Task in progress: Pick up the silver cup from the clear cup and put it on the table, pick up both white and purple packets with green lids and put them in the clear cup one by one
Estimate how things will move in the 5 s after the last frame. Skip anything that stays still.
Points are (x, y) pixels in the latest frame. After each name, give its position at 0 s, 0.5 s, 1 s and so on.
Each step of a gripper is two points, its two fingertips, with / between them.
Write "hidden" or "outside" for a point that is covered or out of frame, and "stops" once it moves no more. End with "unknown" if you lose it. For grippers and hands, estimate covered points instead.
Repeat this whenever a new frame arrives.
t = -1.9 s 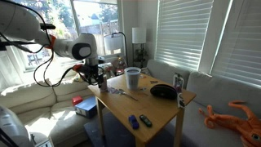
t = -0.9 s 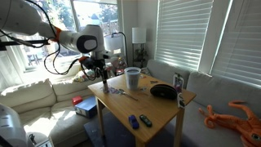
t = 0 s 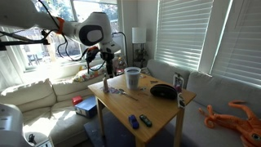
gripper: (112, 78)/(112, 70) (115, 78)/(116, 70) (122, 71)/(119, 64) (126, 66)/(120, 61) (128, 68)/(122, 64) (129, 68)/(125, 66) (129, 69)/(128, 69) (129, 69)/(129, 69) (130, 67)/(130, 67) (131, 67)/(131, 67) (133, 69)/(133, 69)

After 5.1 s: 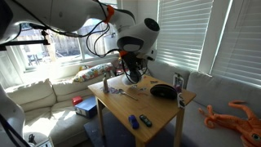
silver cup: (132, 76) (128, 74) (126, 74) (126, 72) (127, 72) (126, 71) (127, 73) (128, 74) (128, 73) (128, 75) (129, 77)
clear plastic cup: (131, 77) (127, 74) (125, 74) (125, 72) (126, 71) (125, 71) (126, 72) (127, 73) (127, 73) (127, 75) (128, 77)
gripper: (133, 69)/(132, 69) (131, 68)/(131, 67) (129, 69)/(129, 68) (131, 69)/(131, 68) (131, 68)/(131, 68) (131, 68)/(131, 68) (132, 70)/(132, 70) (134, 72)/(134, 72) (133, 69)/(133, 69) (132, 72)/(132, 71) (133, 75)/(133, 75)

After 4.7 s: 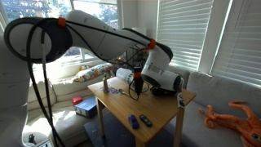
silver cup: (128, 76) (130, 78) (131, 79) (132, 79) (133, 79) (133, 80) (133, 80) (136, 79) (138, 78) (141, 78) (145, 85)
clear plastic cup: (127, 76) (129, 78) (130, 79) (130, 79) (130, 79) (130, 79) (130, 79) (130, 79) stops
gripper: (132, 73)/(132, 72) (133, 76)/(133, 74) (136, 76)/(134, 68) (137, 75)/(135, 63) (142, 78)/(139, 66) (143, 81)/(140, 72) (142, 80)/(141, 77) (141, 76)/(141, 76) (142, 73)/(142, 72) (144, 71)/(144, 70) (146, 75)/(145, 74)

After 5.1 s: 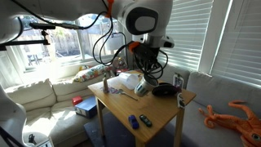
silver cup: (146, 86) (150, 90) (153, 94) stops
clear plastic cup: (129, 81) (128, 81) (127, 81) (128, 81) (129, 81) (129, 81) (130, 80) (130, 80) (131, 77) (132, 76) (133, 78)
gripper: (147, 75)/(146, 75) (149, 79)/(149, 79) (152, 84)/(151, 83) (153, 77)/(147, 75) (140, 68)/(131, 61) (135, 77)/(128, 68) (132, 80)/(129, 73) (130, 76)/(129, 74) (128, 70)/(127, 69) (128, 69)/(128, 69) (129, 72)/(128, 71)

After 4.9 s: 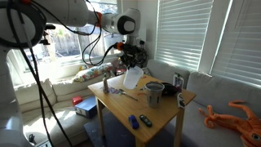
clear plastic cup: (133, 78) (135, 78) (137, 79) (139, 80) stops
white and purple packet with green lid: (105, 83) (105, 83) (105, 83) (105, 83) (105, 83) (105, 83) (105, 83) (105, 83) (105, 83) (106, 81) (108, 75)
gripper: (128, 71)/(128, 71) (134, 72)/(132, 72) (137, 68)/(129, 67) (123, 60)/(111, 56) (110, 68)/(98, 62) (109, 70)/(97, 64) (107, 76)/(94, 71) (109, 78)/(97, 75) (109, 80)/(102, 79) (107, 78)/(104, 77) (108, 68)/(105, 68)

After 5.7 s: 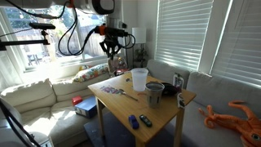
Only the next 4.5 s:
white and purple packet with green lid: (112, 66) (127, 58) (137, 63) (139, 70) (139, 74) (139, 81) stops
gripper: (113, 60)/(110, 59) (129, 52)/(126, 52) (138, 58)/(135, 57) (141, 65)/(138, 64) (140, 69)/(138, 68) (144, 68)/(137, 65) (154, 59)/(142, 55) (154, 60)/(143, 56) (165, 69)/(156, 63) (170, 75)/(164, 68)

